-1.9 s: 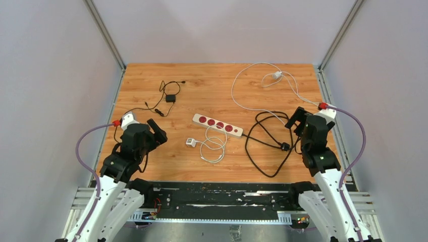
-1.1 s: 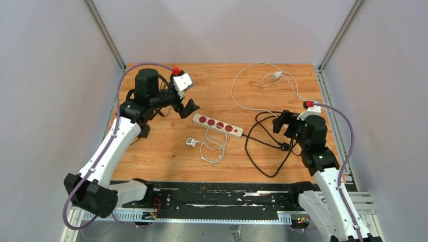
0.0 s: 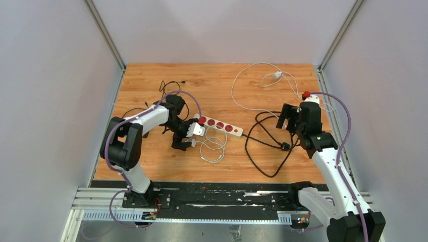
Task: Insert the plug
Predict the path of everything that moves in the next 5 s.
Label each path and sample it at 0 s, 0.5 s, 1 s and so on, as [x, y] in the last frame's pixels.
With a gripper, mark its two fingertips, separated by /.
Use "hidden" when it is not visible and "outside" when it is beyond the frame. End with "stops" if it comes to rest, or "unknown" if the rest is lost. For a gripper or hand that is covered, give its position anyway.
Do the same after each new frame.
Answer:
white charger with short coiled cable: [191, 142] [191, 142] [191, 142] [193, 144] hidden [221, 136] stops
robot's left gripper: [191, 135]/[187, 151] [191, 137]/[187, 150] [193, 141]/[190, 151] [194, 142]/[192, 147] [217, 104]/[216, 111] [223, 133]/[220, 141] stops
robot's right gripper: [280, 119]/[301, 124] [281, 119]/[301, 124] [286, 121]/[307, 127] [284, 122]/[304, 127] [241, 124]/[255, 111] [232, 142]/[236, 120] [221, 148]/[224, 130] [218, 142]/[221, 132] stops

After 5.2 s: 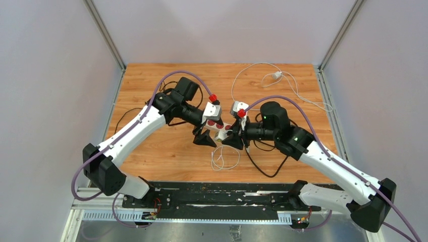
white charger with short coiled cable: [222, 135] [229, 131] [234, 125] [230, 122] [230, 123] [230, 123] [230, 123] [230, 123] [230, 123] hidden hidden
robot's left gripper: [223, 126]/[217, 146] [212, 107]/[216, 128] [177, 109]/[197, 115] [168, 126]/[186, 122] stops
robot's right gripper: [222, 142]/[224, 134] [228, 135]/[231, 129] [235, 132]/[238, 127] [232, 125]/[234, 119] [233, 126]/[235, 120] [232, 127]/[233, 121] [232, 126]/[233, 121] [232, 126]/[234, 121] [232, 126]/[234, 121] [232, 128]/[234, 123] [231, 129]/[234, 124]

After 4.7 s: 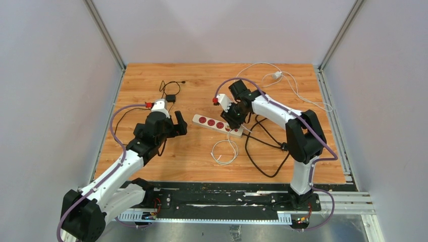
robot's left gripper: [168, 126]/[186, 123] [168, 125]/[186, 123] [201, 142]/[214, 144] [221, 150]/[230, 149] [236, 145]/[237, 144] [241, 160]/[241, 160] [237, 162]/[238, 162] [232, 157]/[239, 154] [218, 148]/[230, 147] [189, 138]/[207, 136] [156, 128]/[177, 122]
robot's right gripper: [231, 129]/[234, 124] [231, 129]/[234, 124] [230, 129]/[234, 125] [230, 129]/[234, 125] [230, 130]/[234, 125] [229, 130]/[234, 125] [229, 131]/[233, 127] [229, 131]/[233, 126] [224, 135]/[233, 127] [218, 127]/[233, 115] [241, 106]/[262, 97]

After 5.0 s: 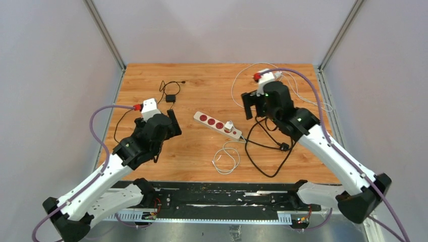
white charger with long cable: [278, 75] [278, 75] [278, 75] [278, 75] hidden hidden [270, 66] [241, 79] [229, 87] stops
robot's left gripper: [155, 128]/[176, 122] [150, 129]/[169, 121] [150, 127]/[169, 120] [151, 127]/[169, 120] [151, 127]/[169, 119] [153, 125]/[171, 118] [167, 117]/[184, 115] [201, 89]/[211, 93] [225, 93]/[232, 101] [228, 89]/[231, 95] [230, 89]/[231, 93]
robot's right gripper: [246, 106]/[267, 98] [279, 89]/[299, 93] [277, 56]/[292, 63] [273, 68]/[285, 74] [274, 72]/[282, 76] [275, 74]/[279, 76] [270, 63]/[275, 65] [241, 70]/[245, 70] [228, 80]/[231, 78] [229, 83]/[231, 81] [227, 84]/[230, 82]

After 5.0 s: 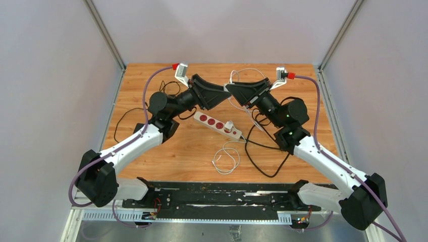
white charger with long cable: [227, 88] [227, 89] [229, 99] [226, 114] [223, 127] [221, 127] [220, 126] [224, 117] hidden hidden hidden
robot's left gripper: [230, 89]/[231, 93] [230, 90]/[231, 94] [229, 101]/[231, 107] [224, 113]/[225, 121] [222, 125]/[221, 134] [222, 126]/[221, 135] [221, 125]/[221, 134] [213, 118]/[216, 141] [168, 121]/[188, 121] [160, 130]/[180, 127] [152, 135]/[171, 129]
robot's right gripper: [227, 84]/[229, 82] [227, 85]/[229, 83] [226, 98]/[236, 93] [244, 124]/[258, 115] [227, 131]/[236, 115] [220, 133]/[224, 120] [220, 131]/[222, 128] [224, 125]/[228, 120] [221, 112]/[226, 108] [223, 117]/[221, 111] [221, 118]/[216, 113]

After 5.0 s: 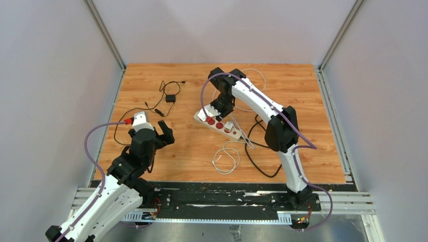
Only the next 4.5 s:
robot's right gripper: [222, 118]/[217, 114] [223, 121]/[218, 117] [224, 124]/[219, 120] stops

